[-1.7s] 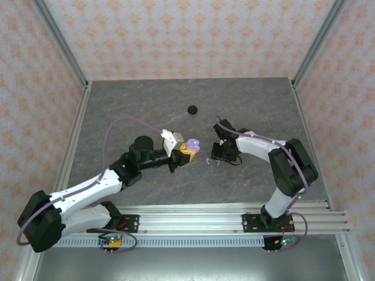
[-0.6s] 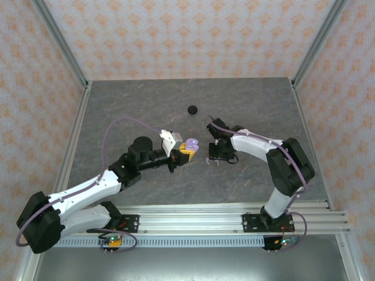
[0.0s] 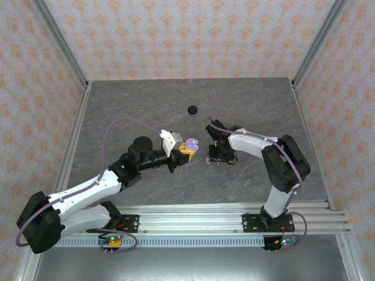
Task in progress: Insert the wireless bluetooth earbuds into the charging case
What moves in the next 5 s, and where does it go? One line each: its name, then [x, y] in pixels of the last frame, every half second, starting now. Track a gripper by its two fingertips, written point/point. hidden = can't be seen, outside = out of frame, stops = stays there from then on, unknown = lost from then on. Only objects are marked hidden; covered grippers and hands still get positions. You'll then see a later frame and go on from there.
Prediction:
purple charging case: [192, 145] [191, 146] [191, 147] [191, 148] [193, 149] [198, 150] [201, 148] [203, 145] stops
purple earbud: [217, 162] [218, 161] [218, 160] [218, 160] [215, 152] hidden hidden hidden hidden hidden hidden
robot's left gripper: [192, 149]/[194, 152] [192, 149]/[193, 152] [191, 149]/[193, 152] [191, 151]/[193, 154] [192, 154]/[194, 156] [198, 152]/[200, 154] [203, 151]/[205, 153] [205, 147]/[207, 149] stops
robot's right gripper: [214, 160]/[220, 160] [216, 160]/[219, 160] [215, 158]/[219, 158] [216, 156]/[219, 157] [214, 147]/[217, 148] [208, 142]/[211, 143] [207, 138]/[210, 139] [206, 137]/[209, 137] [206, 138]/[209, 139] [206, 140]/[209, 140] [203, 142]/[209, 142]

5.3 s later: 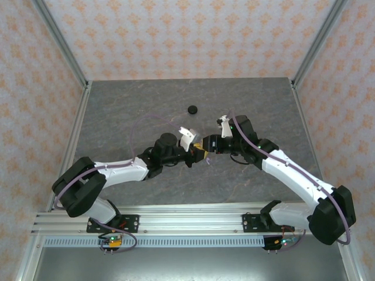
purple charging case: [203, 144] [202, 144] [202, 143] [201, 143] [201, 143] [200, 142] [202, 143] [203, 143] [192, 145] [184, 148] [180, 149]
purple earbud: hidden hidden hidden hidden hidden [203, 145] [204, 146] [206, 146] [195, 148] [187, 150] [183, 151]
robot's left gripper: [205, 148]/[207, 150] [204, 148]/[206, 150] [203, 147]/[205, 149] [203, 147]/[205, 149] [201, 147]/[203, 149] [201, 146]/[203, 148] [202, 147]/[204, 149] [202, 148]/[204, 150] [193, 147]/[195, 150] [183, 150]/[186, 153] [179, 153]/[182, 155]
robot's right gripper: [202, 143]/[210, 143] [204, 145]/[213, 145] [205, 145]/[213, 145] [205, 145]/[213, 144] [205, 145]/[213, 145] [208, 147]/[215, 147] [211, 146]/[219, 146] [212, 144]/[221, 145] [213, 150]/[222, 150] [208, 161]/[216, 161] [206, 164]/[213, 164]

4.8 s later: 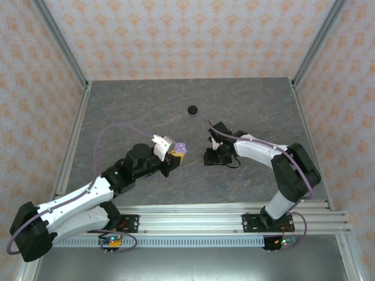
purple earbud: hidden hidden hidden hidden [207, 161] [207, 161] [207, 161] [207, 161] [208, 159] [210, 157] [211, 154]
robot's right gripper: [207, 163]/[214, 163] [204, 165]/[211, 165] [203, 165]/[210, 165] [203, 163]/[210, 163] [205, 156]/[212, 156] [205, 157]/[211, 157] [204, 158]/[211, 158] [205, 159]/[211, 159] [206, 159]/[210, 159] [207, 158]/[211, 159] [212, 153]/[215, 155]

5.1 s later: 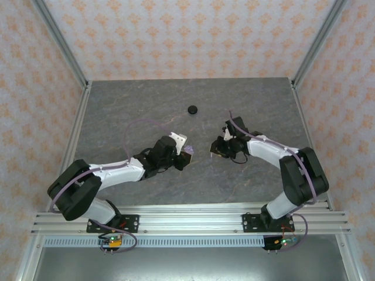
purple charging case: [188, 150] [196, 146] [201, 144] [202, 143] [203, 143] [202, 143] [196, 143] [190, 143] [186, 143] stops
purple earbud: [191, 152] [199, 148] [204, 146] [205, 145] [206, 145] [205, 145] [199, 145] [193, 145] [188, 145] stops
purple earbud: [212, 154] [208, 141] [207, 136] [204, 139] [204, 140] [204, 142] hidden hidden hidden hidden hidden
robot's left gripper: [187, 154]/[190, 156] [196, 150]/[199, 151] [202, 148]/[204, 150] [203, 146]/[205, 148] [204, 147]/[206, 149] [204, 147]/[206, 149] [204, 148]/[206, 150] [192, 150]/[195, 151] [185, 147]/[188, 149] stops
robot's right gripper: [212, 151]/[215, 152] [208, 137]/[211, 139] [206, 133]/[209, 134] [204, 135]/[207, 135] [203, 136]/[206, 136] [202, 138]/[205, 138] [204, 136]/[207, 136] [214, 139]/[218, 139] [216, 153]/[220, 154] [214, 155]/[221, 156] [213, 155]/[220, 155]

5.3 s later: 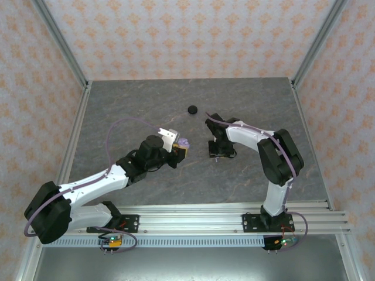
purple charging case: [183, 144] [183, 144] [183, 145] [187, 147] [193, 145] [200, 142] stops
purple earbud: [186, 146] [186, 146] [186, 147] [190, 148] [196, 146] [202, 144] stops
purple earbud: [217, 159] [217, 159] [217, 158] [215, 154] [209, 140] [206, 134] [203, 137] [202, 138] [202, 139] [201, 141] [201, 142]
robot's left gripper: [183, 148]/[186, 149] [183, 148]/[186, 149] [183, 149]/[186, 150] [187, 151]/[190, 152] [194, 148]/[197, 149] [201, 147]/[203, 148] stops
robot's right gripper: [214, 157]/[221, 156] [214, 157]/[220, 157] [216, 157]/[220, 157] [215, 152]/[218, 153] [209, 134]/[211, 135] [205, 129]/[208, 130] [202, 132]/[205, 132] [202, 133]/[204, 133] [202, 134]/[204, 134] [201, 135]/[204, 135] [201, 138]/[204, 137]

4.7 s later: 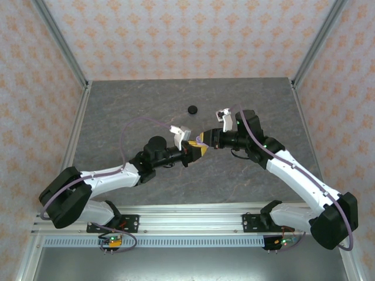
purple charging case: [202, 142] [201, 143] [201, 145] [201, 146] [201, 147] [201, 147] [203, 150] [205, 154] stops
purple earbud: [204, 144] [204, 145] [204, 147] [203, 149] [204, 150] [204, 150] [205, 152] [207, 156] [207, 158] [206, 157] hidden
purple earbud: [201, 141] [200, 143] [200, 145] [199, 147] [199, 147] [200, 147] [201, 150] [203, 155] [203, 156] [202, 156] hidden
robot's left gripper: [203, 145]/[205, 147] [202, 147]/[204, 149] [202, 148]/[204, 150] [201, 150]/[203, 152] [200, 149]/[202, 152] [202, 150]/[204, 153] [202, 153]/[204, 156] [203, 158]/[205, 161] [203, 158]/[205, 161] [202, 156]/[204, 160] [201, 155]/[203, 158]
robot's right gripper: [201, 136]/[204, 136] [201, 139]/[204, 138] [201, 142]/[206, 141] [201, 142]/[208, 141] [206, 140]/[206, 140] [204, 142]/[205, 141] [206, 140]/[208, 139] [206, 136]/[209, 136] [203, 143]/[205, 143] stops

